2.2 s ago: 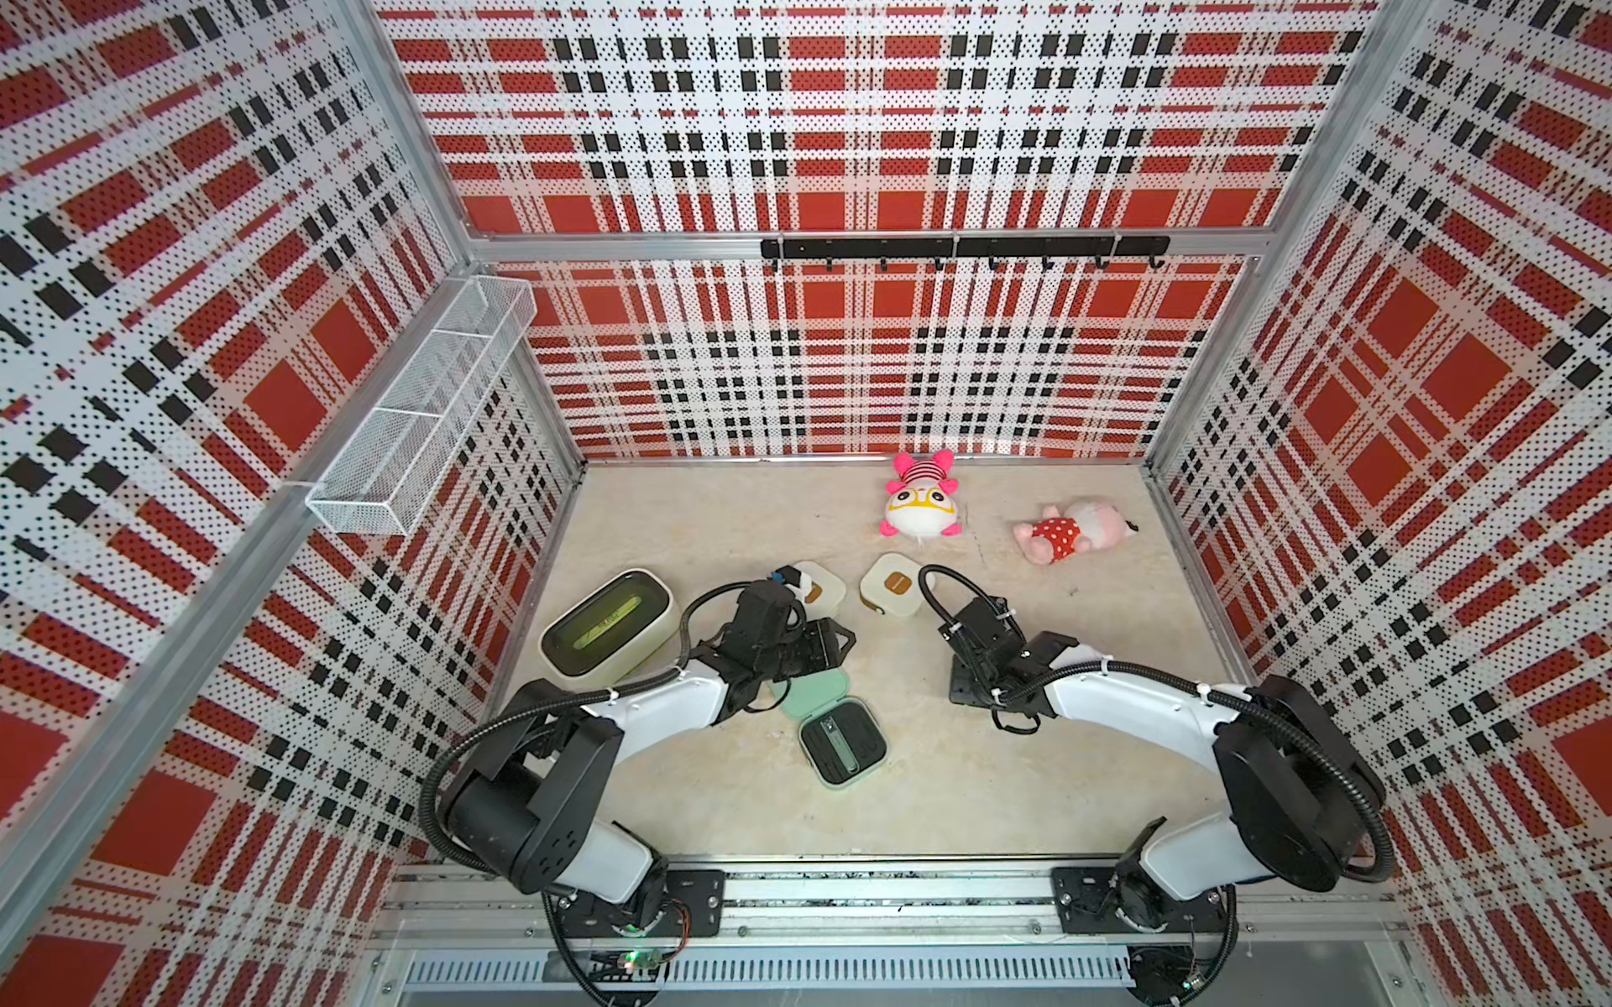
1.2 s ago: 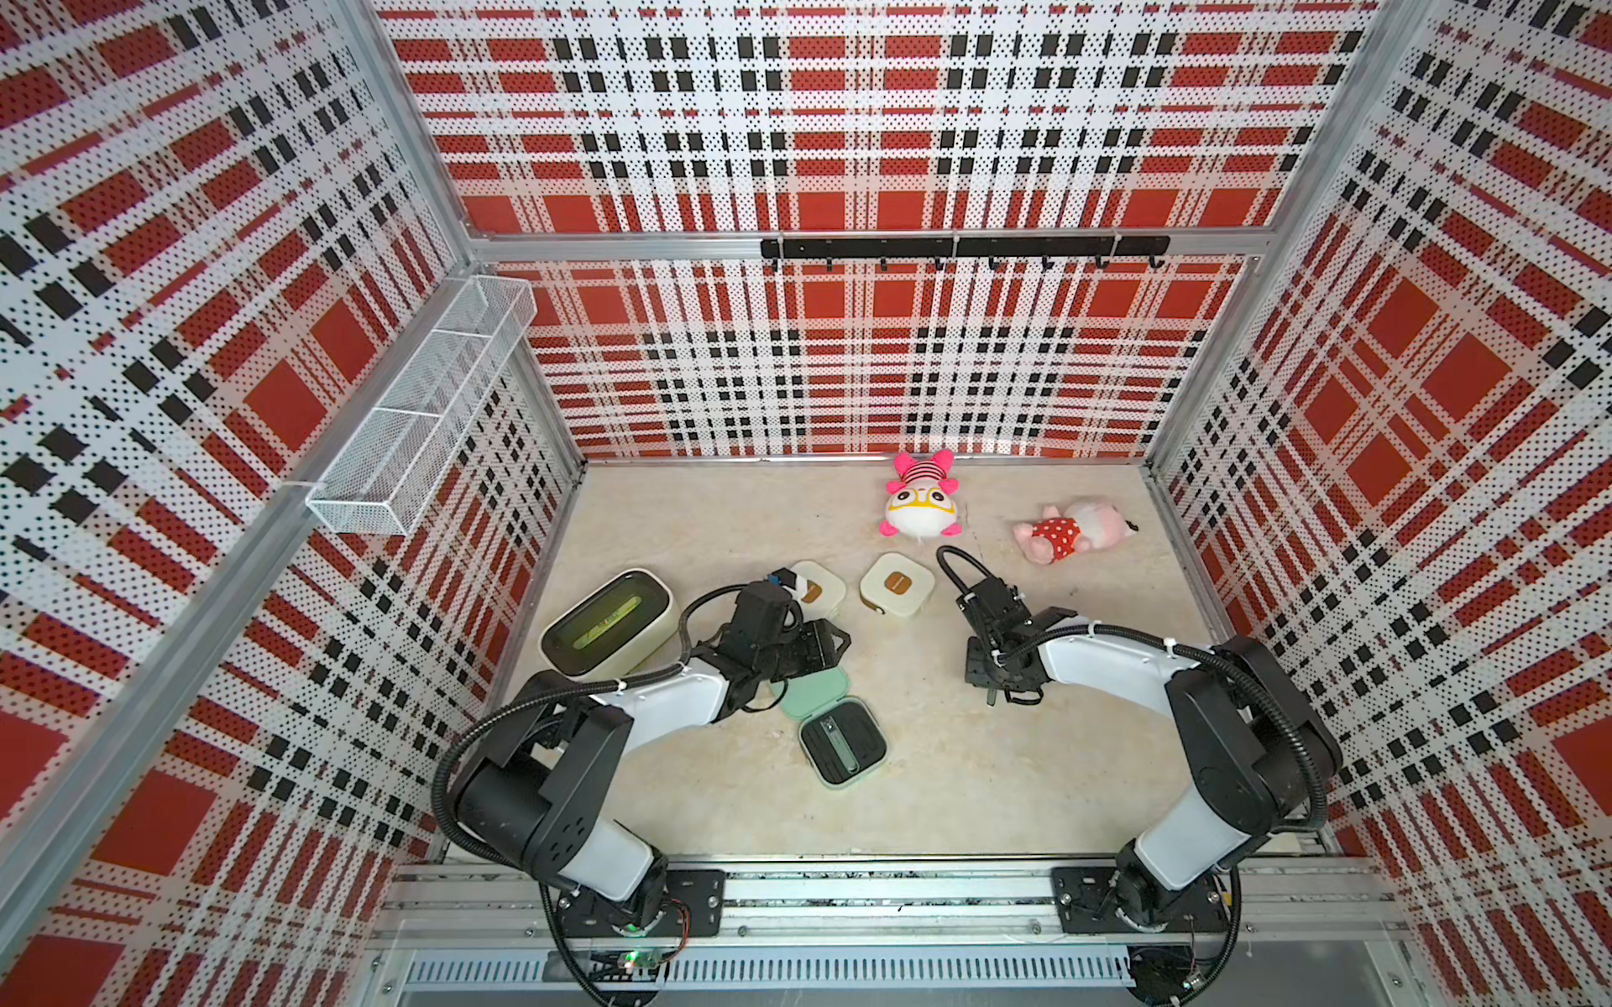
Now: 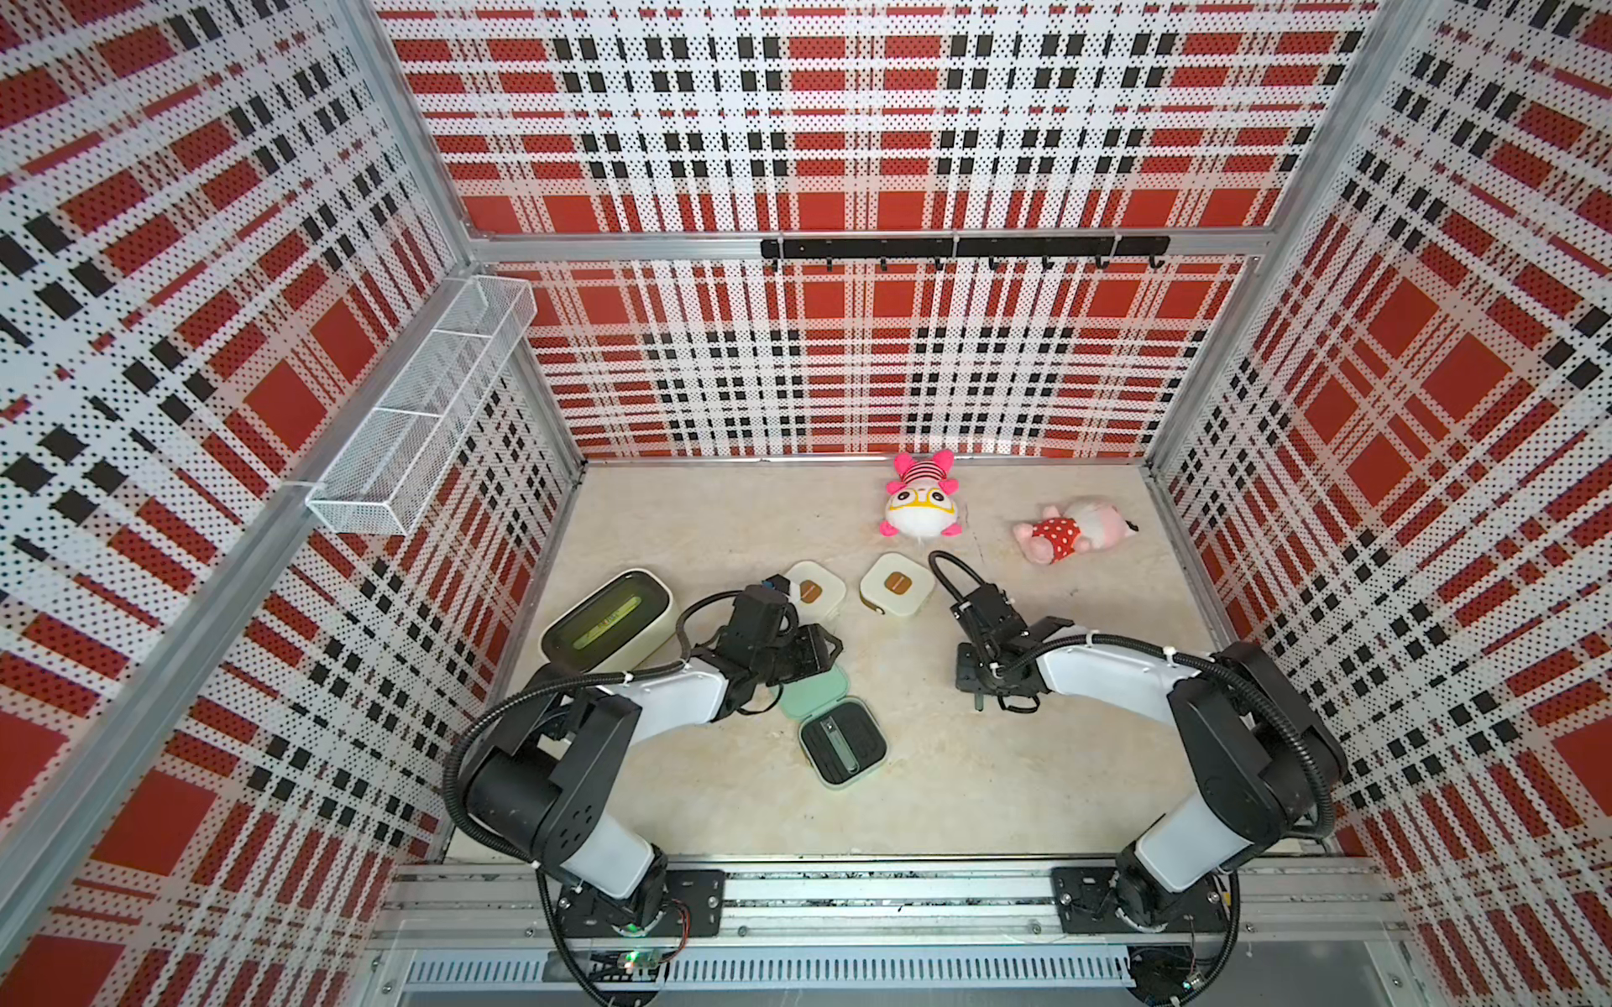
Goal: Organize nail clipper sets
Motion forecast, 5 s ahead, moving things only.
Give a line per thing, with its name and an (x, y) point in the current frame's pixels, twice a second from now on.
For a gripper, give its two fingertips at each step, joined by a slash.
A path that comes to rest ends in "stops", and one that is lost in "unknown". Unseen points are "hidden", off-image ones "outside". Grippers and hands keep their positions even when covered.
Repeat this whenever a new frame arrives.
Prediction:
small metal nail clipper: (977, 697) hidden (854, 735) stops
left gripper: (831, 667)/(844, 644) (816, 672)/(826, 650) (806, 675)/(816, 655) (803, 675)/(813, 655) (801, 675)/(811, 655) (801, 675)/(811, 655) (801, 675)/(811, 655) (801, 675)/(811, 655) (801, 675)/(811, 655) (806, 672)/(816, 650) (824, 662)/(834, 639)
right gripper: (970, 690)/(982, 692) (882, 710)/(894, 715) (849, 735)/(859, 740) (847, 738)/(857, 743) (846, 740)/(856, 745) (846, 735)/(856, 740) (849, 731)/(859, 736) (849, 724)/(859, 731) (849, 720)/(859, 728) (853, 720)/(863, 728) (892, 697)/(907, 702)

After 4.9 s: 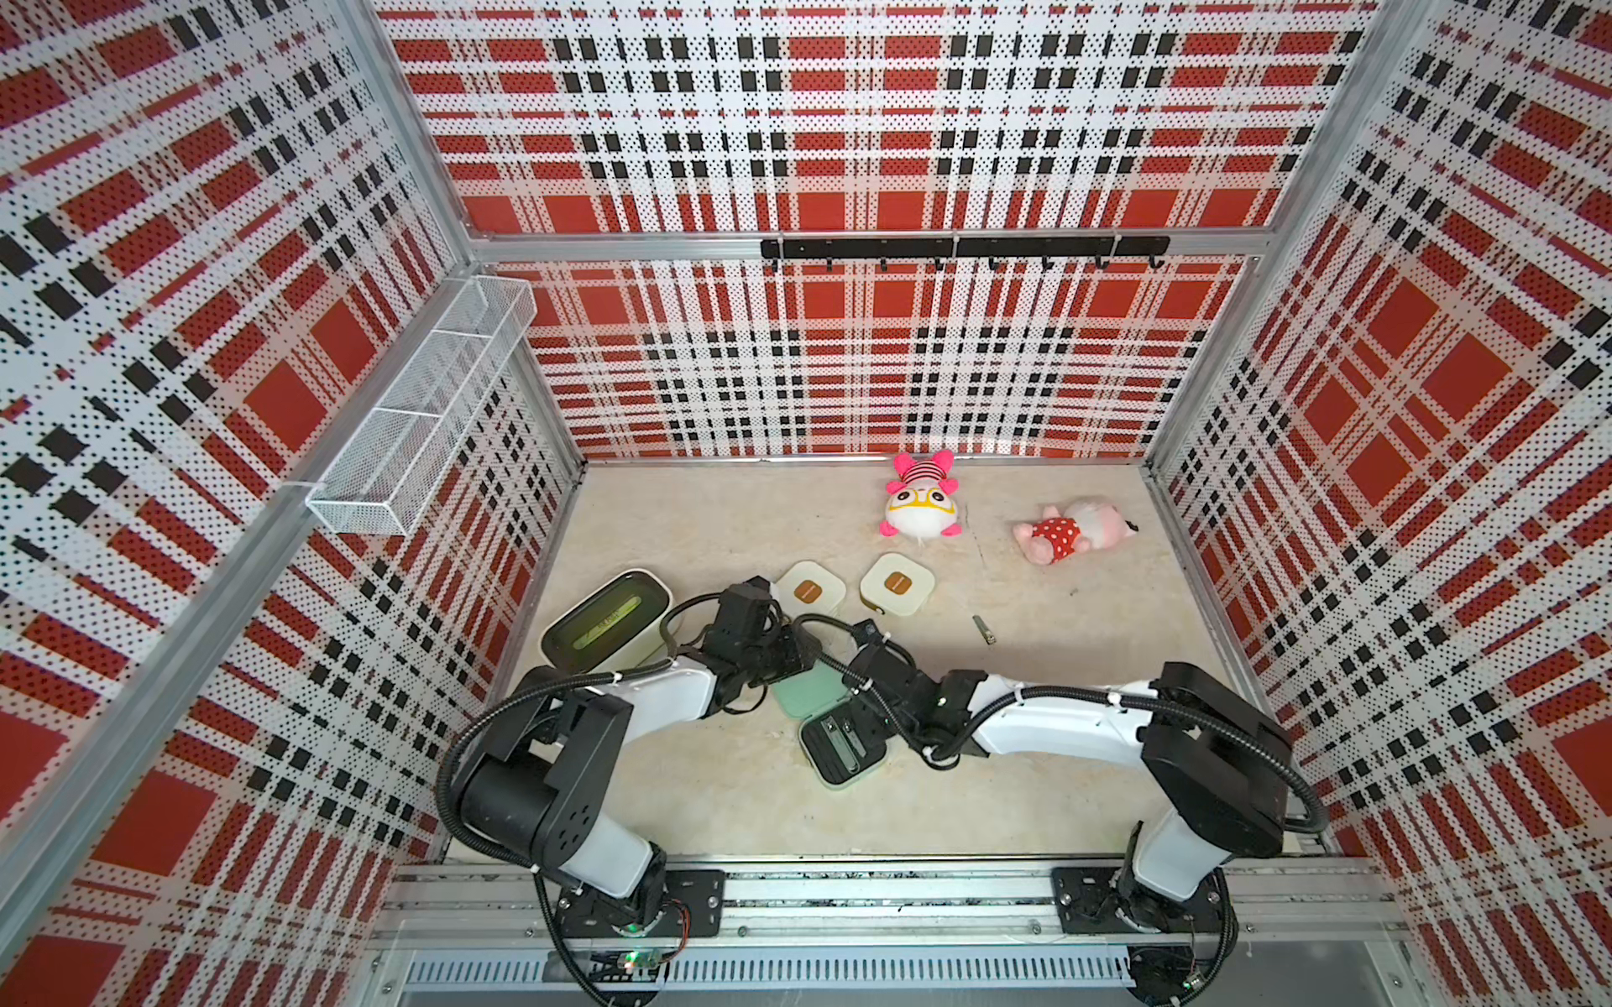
small metal nail clipper: (985, 629) hidden hidden hidden hidden hidden hidden hidden hidden (964, 669) (960, 662)
right gripper: (856, 720)/(866, 728) (956, 656)/(976, 661) (962, 645)/(984, 648) (961, 639)/(982, 643) (960, 640)/(977, 645) (946, 673)/(962, 678) (937, 712)/(952, 717) (951, 716)/(966, 721) (962, 697)/(976, 702) (963, 674)/(977, 679) (952, 651)/(968, 656)

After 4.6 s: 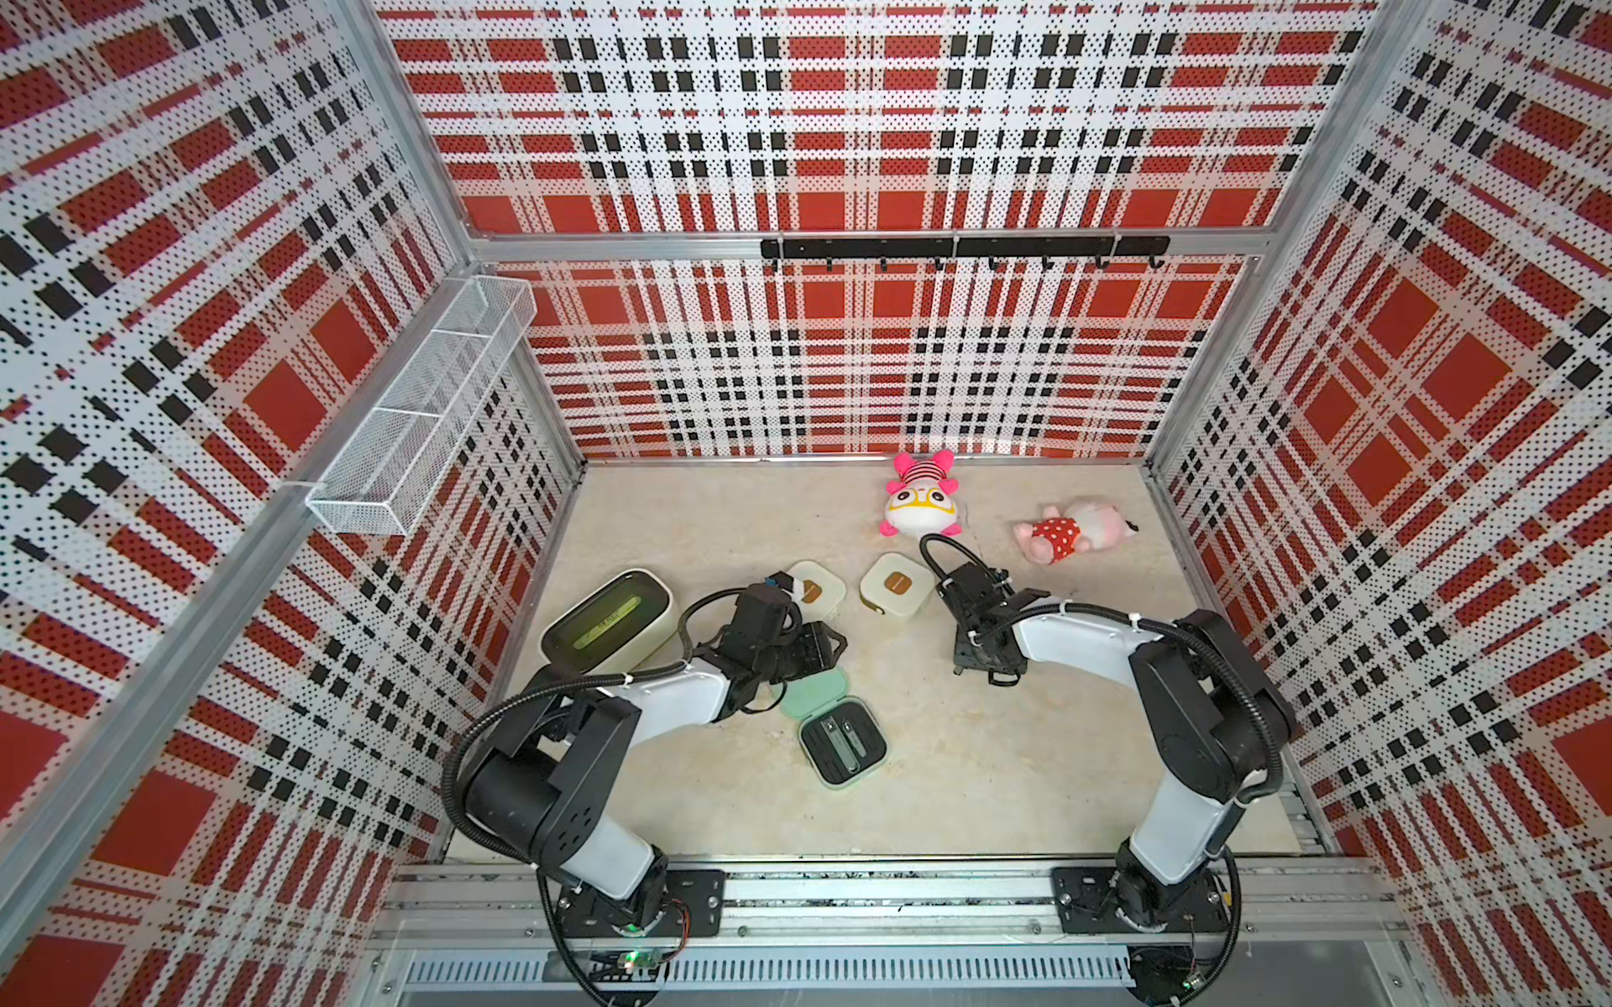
small metal nail clipper: (962, 665) (959, 661) (957, 660) (957, 660) (955, 660) (930, 668) (881, 703) (860, 728) stops
right gripper: (957, 665)/(972, 670) (950, 647)/(967, 652) (944, 644)/(965, 648) (944, 653)/(965, 656) (945, 655)/(960, 658) (920, 667)/(932, 670) (872, 702)/(883, 706) (854, 727)/(864, 732) stops

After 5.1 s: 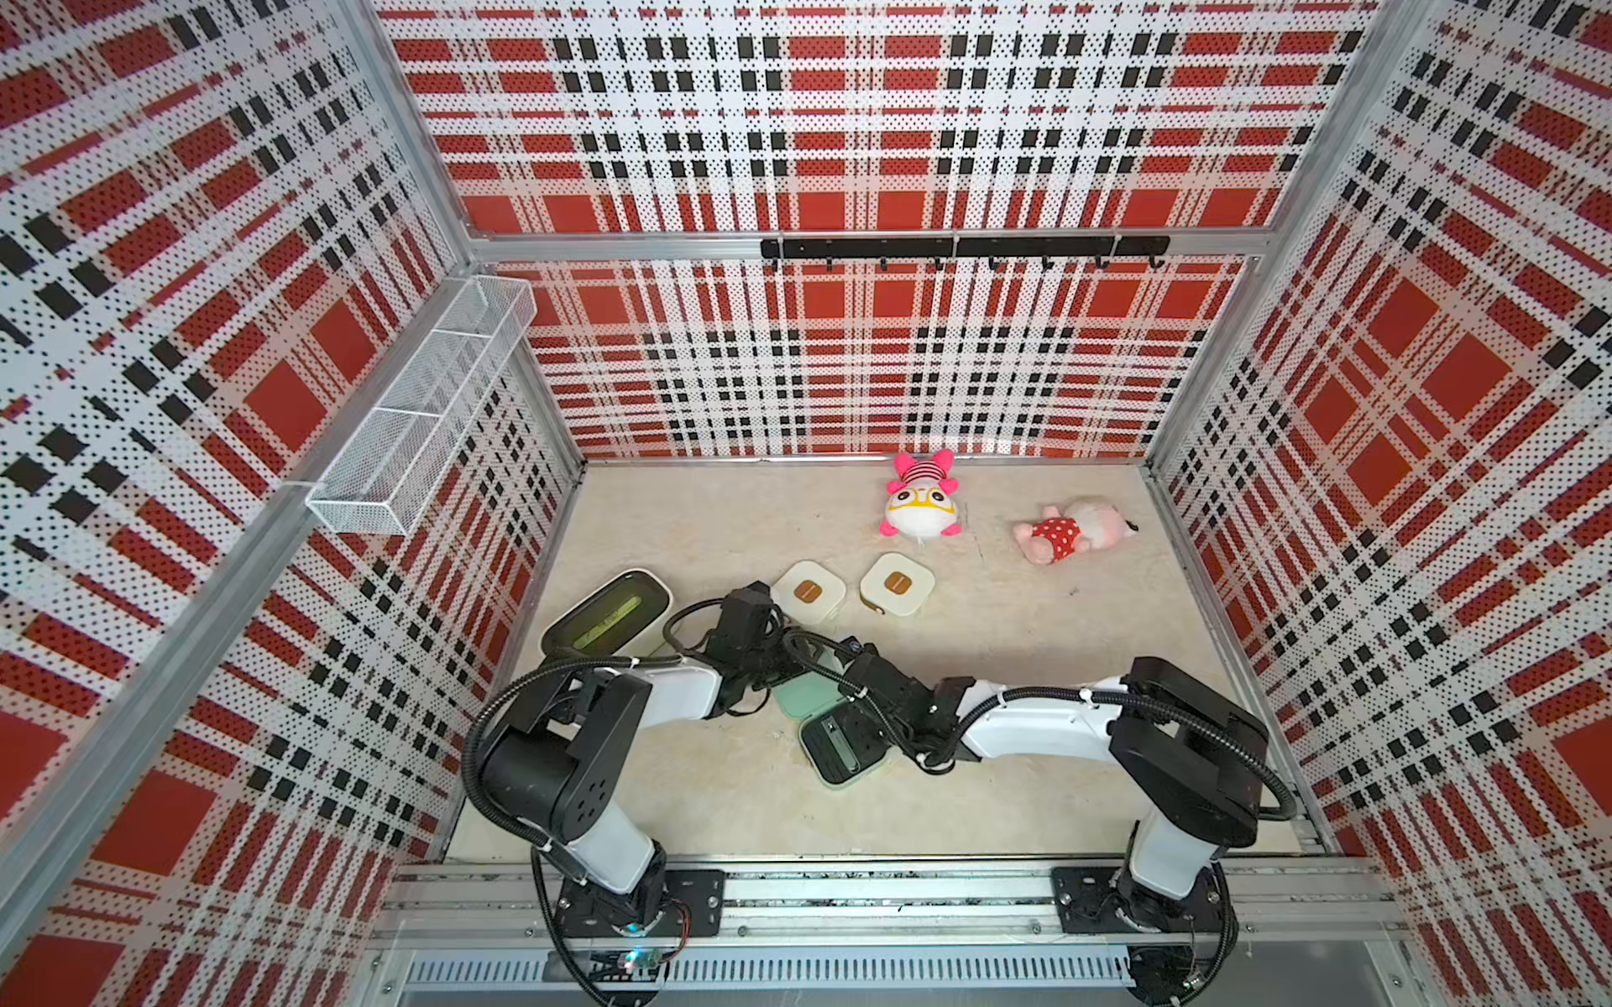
left gripper: (811, 670)/(821, 650) (811, 670)/(821, 650) (811, 670)/(822, 650) (811, 670)/(823, 650) (811, 670)/(824, 650) (811, 670)/(824, 650) (811, 670)/(824, 650) (811, 670)/(824, 650) (811, 670)/(824, 650) (811, 670)/(824, 650) (795, 637)/(807, 614)

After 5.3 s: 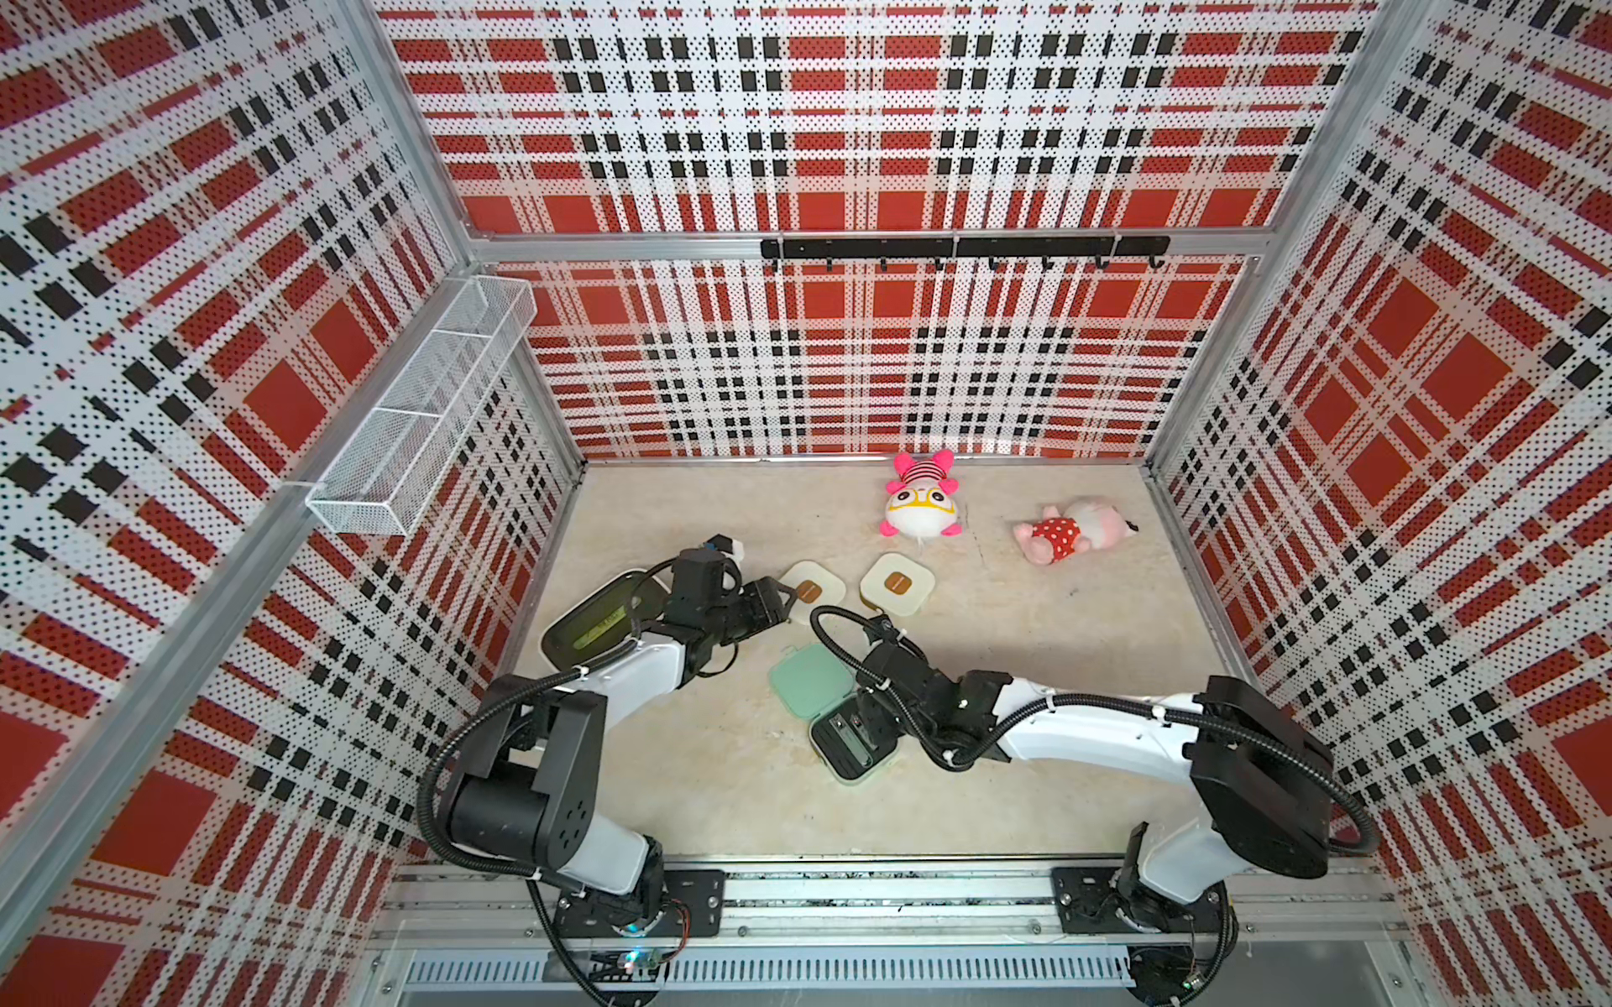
mint green manicure case: (831, 712) (831, 712) (831, 712) (835, 704) (844, 694) (850, 686) stops
small metal nail clipper: (861, 733) (861, 733) (861, 733) (863, 729) (872, 722) (877, 708) (871, 685) hidden hidden hidden hidden
small metal nail clipper: (869, 728) (869, 728) (869, 728) (871, 722) (880, 714) (885, 701) (876, 675) hidden hidden hidden hidden
left gripper: (786, 617)/(796, 592) (780, 644)/(796, 617) (784, 660)/(804, 636) (788, 654)/(808, 631) (796, 646)/(821, 617) (807, 646)/(834, 618) (839, 652)/(861, 632) (861, 685)/(882, 667) stops
right gripper: (864, 715)/(876, 725) (889, 773)/(895, 761) (895, 794)/(898, 773) (896, 789)/(899, 769) (905, 780)/(905, 760) (910, 761)/(912, 741) (907, 730)/(909, 710) (924, 715)/(919, 690) (914, 717)/(908, 692) (905, 719)/(896, 693) (897, 720)/(887, 695)

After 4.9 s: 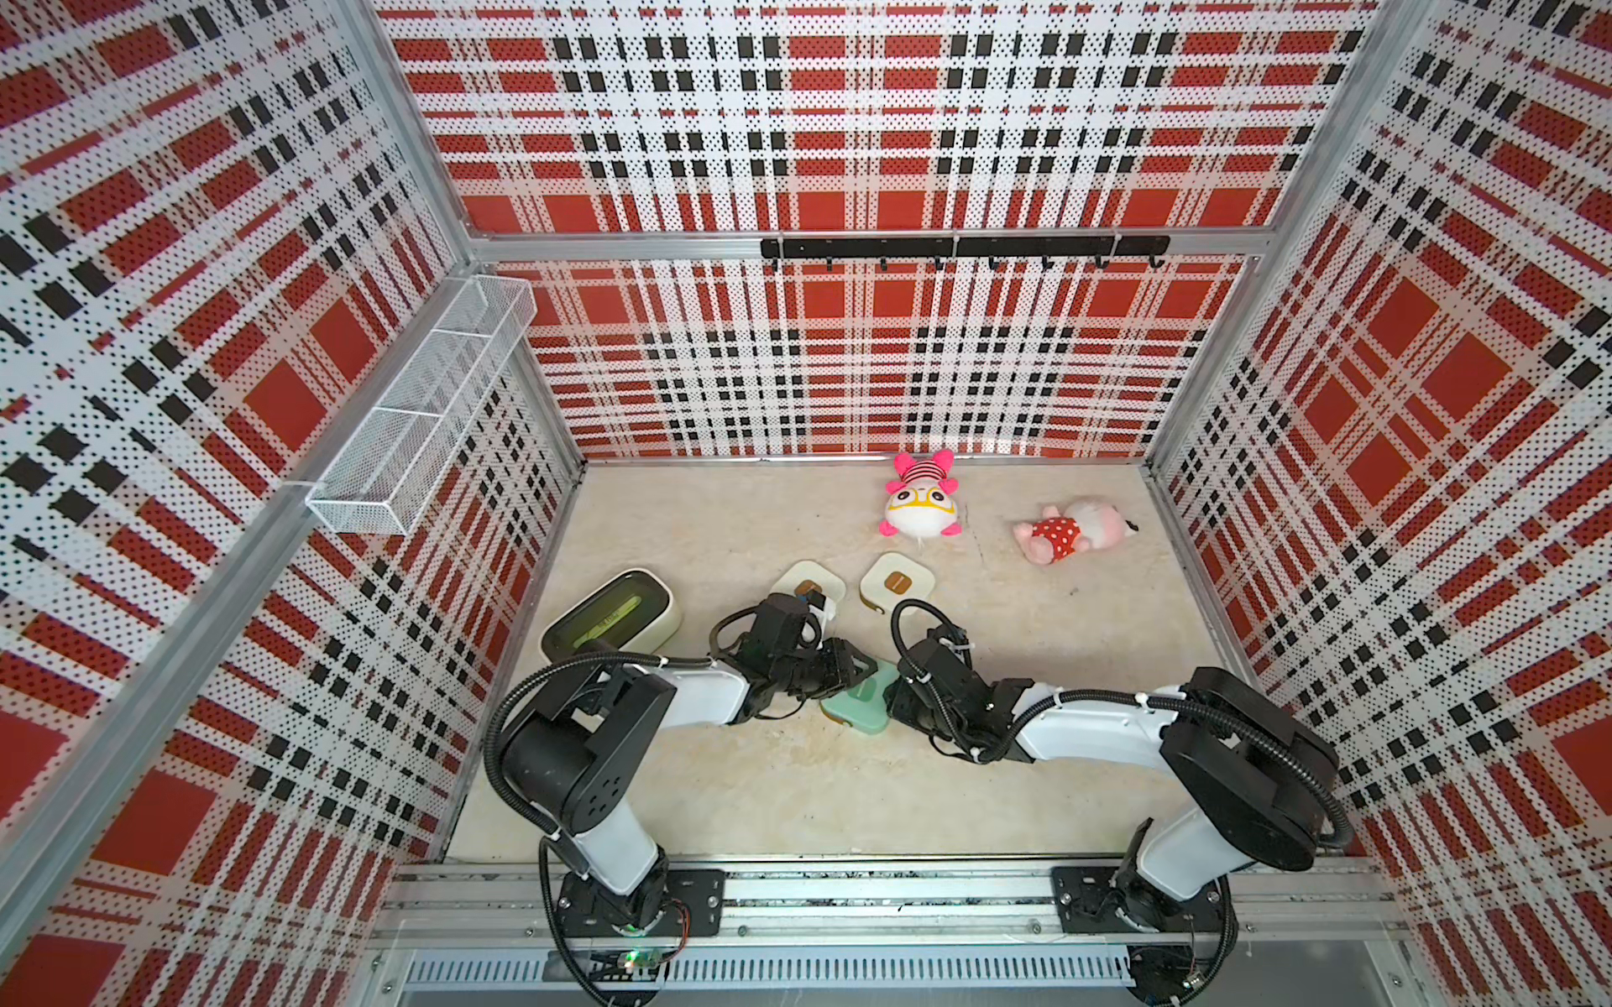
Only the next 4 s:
mint green manicure case: (859, 690) (859, 690) (859, 690) (890, 689) (929, 687) stops
left gripper: (856, 680)/(876, 665) (834, 674)/(850, 657) (835, 684)/(850, 667) (855, 641)/(871, 615) (879, 584)/(896, 548) (783, 527)/(774, 462) (712, 575)/(685, 522) (688, 618)/(644, 571) (688, 627)/(639, 585)
right gripper: (897, 720)/(887, 695) (895, 720)/(885, 693) (890, 718)/(880, 690) (936, 704)/(923, 675) (995, 687)/(978, 657) (1033, 612)/(1011, 588) (1113, 615)/(1038, 601) (1153, 611)/(1056, 598) (1161, 607)/(1062, 586)

